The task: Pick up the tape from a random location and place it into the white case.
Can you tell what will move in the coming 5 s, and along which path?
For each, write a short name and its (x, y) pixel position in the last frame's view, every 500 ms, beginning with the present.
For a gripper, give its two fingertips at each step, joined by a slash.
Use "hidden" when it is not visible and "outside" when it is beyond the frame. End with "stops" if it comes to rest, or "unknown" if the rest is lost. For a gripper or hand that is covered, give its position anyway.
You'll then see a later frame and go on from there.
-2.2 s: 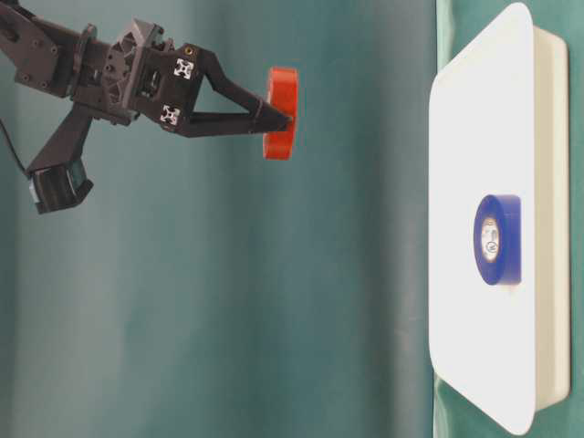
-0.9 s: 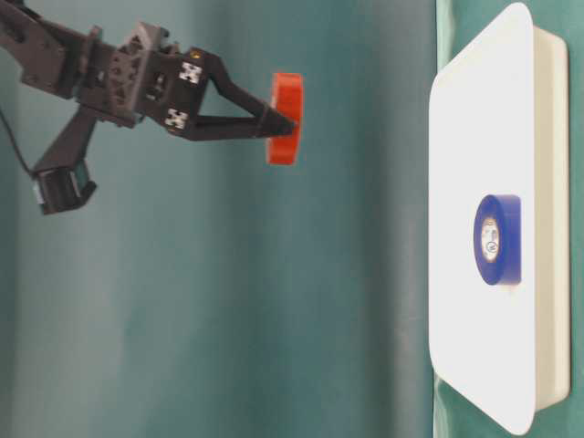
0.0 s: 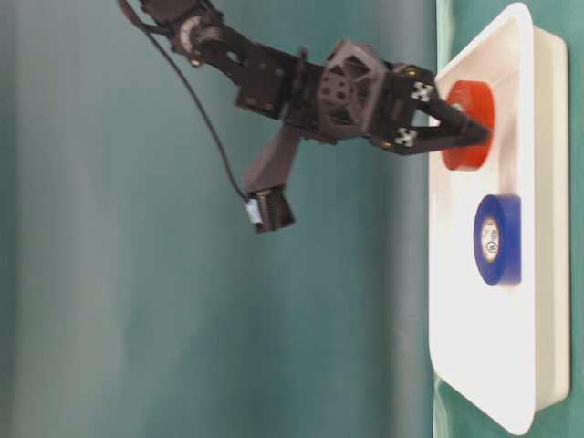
red tape roll: (468, 125) (493, 121) (495, 122) stops
right gripper: (488, 136)/(483, 132) (514, 132)/(509, 130) (451, 127)/(446, 125) (386, 122)/(382, 119) (321, 116)/(318, 114) (327, 129)/(323, 127) (333, 139)/(328, 138) (296, 113)/(294, 106) (252, 80)/(255, 67) outside outside

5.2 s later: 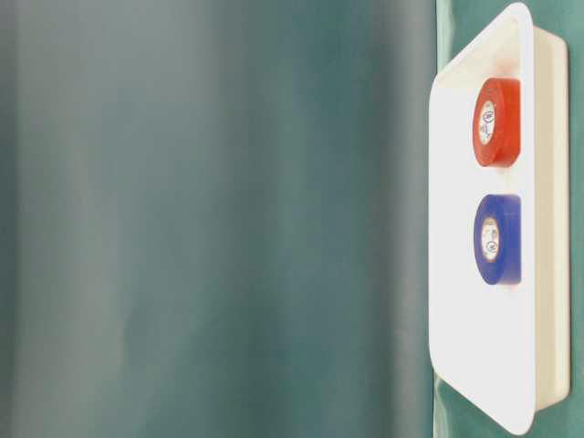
left gripper: outside outside outside outside outside outside (324, 429)/(306, 421) (332, 389)/(312, 378) (358, 345)/(338, 329) (431, 378)/(420, 359) (437, 385)/(429, 366)

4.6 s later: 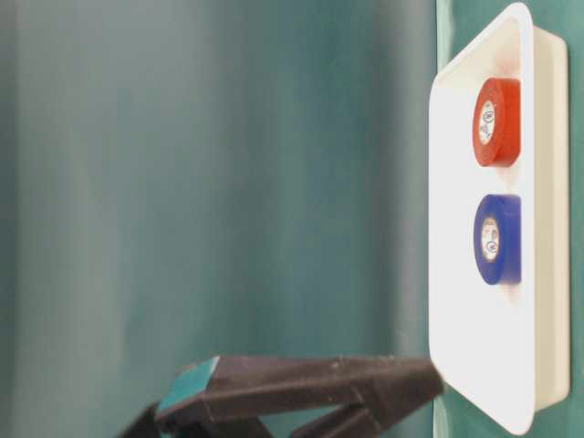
left gripper: (441, 385)/(433, 366) (436, 385)/(429, 367) (432, 386)/(425, 367) (431, 386)/(425, 368) (495, 387)/(492, 369) (582, 388)/(582, 370) outside outside outside outside outside

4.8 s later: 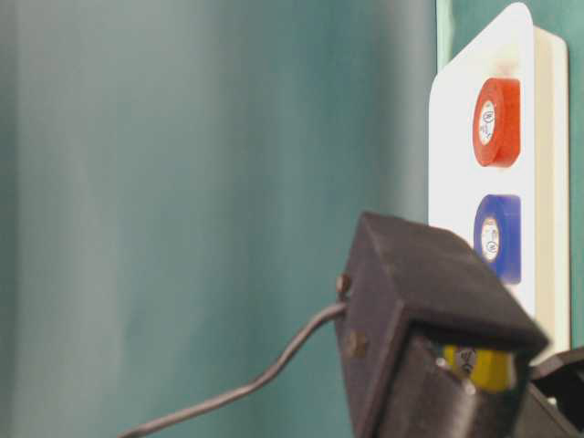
black tape roll: hidden hidden hidden (190, 433) (144, 432) (137, 433) (137, 433) (155, 428) (238, 392) (273, 315) (267, 300)
left gripper: outside outside outside outside outside outside outside (203, 436)/(205, 422) (256, 396)/(256, 369) (281, 316)/(279, 307) (276, 304)/(273, 300)

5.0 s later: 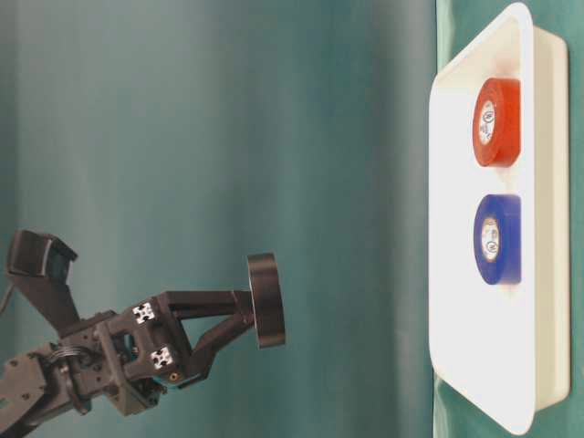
black tape roll: (266, 300) (271, 303) (275, 306) (277, 308) (299, 310) (392, 316) (474, 322) (483, 323) (509, 326) (508, 330) (511, 330)
left gripper: (276, 304)/(273, 300) (280, 307)/(277, 303) (284, 309)/(281, 306) (286, 311)/(284, 308) (308, 314)/(305, 311) (400, 319)/(397, 316) (479, 322)/(476, 318) (479, 320)/(475, 316) (483, 316)/(478, 313) (441, 321)/(436, 318) (389, 320)/(384, 316)

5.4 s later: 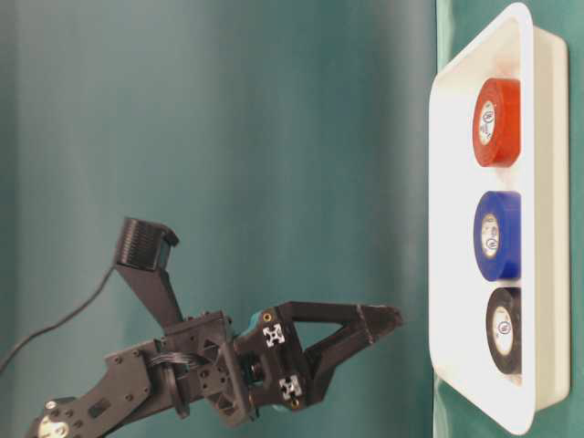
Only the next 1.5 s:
left gripper: (401, 318)/(396, 314) (436, 327)/(403, 306) (403, 326)/(373, 306) (274, 393)/(264, 361)

